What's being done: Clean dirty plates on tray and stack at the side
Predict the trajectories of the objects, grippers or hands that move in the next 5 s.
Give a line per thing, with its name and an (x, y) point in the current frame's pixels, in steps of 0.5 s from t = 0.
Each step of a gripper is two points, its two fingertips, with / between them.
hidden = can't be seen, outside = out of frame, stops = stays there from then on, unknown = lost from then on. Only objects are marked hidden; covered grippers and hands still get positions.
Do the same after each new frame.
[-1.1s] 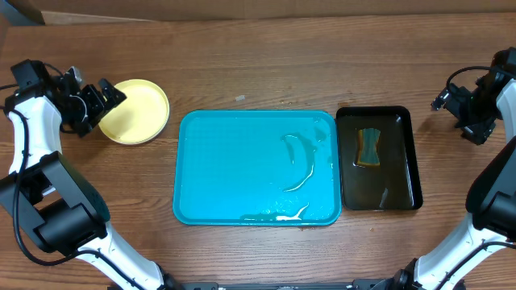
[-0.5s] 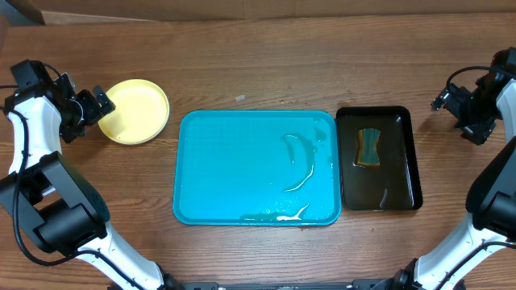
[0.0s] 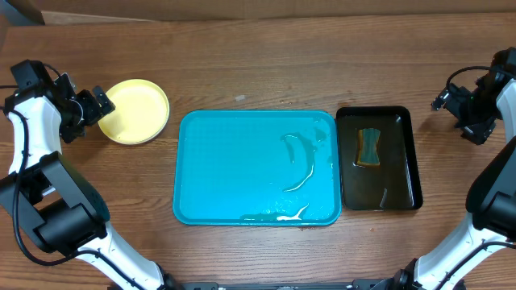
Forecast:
robot's right gripper: (440, 113)/(471, 136) (440, 113)/(471, 136) (419, 84)/(456, 104) (362, 78)/(413, 78) (397, 144)/(458, 128) (388, 158)/(441, 146) (372, 159)/(417, 150) (372, 165)/(414, 162) stops

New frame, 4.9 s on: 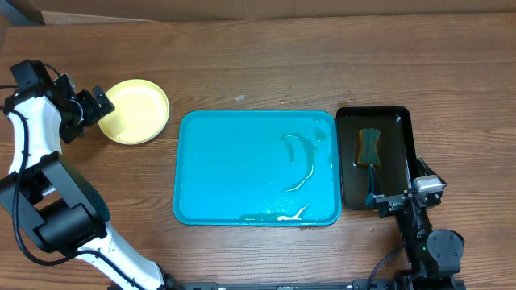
robot's left gripper: (84, 128)/(113, 106) (93, 116)/(125, 97) (136, 52)/(188, 52) (140, 121)/(192, 125) (143, 151)/(191, 155) (142, 155)/(189, 163) (150, 171)/(191, 169) stops

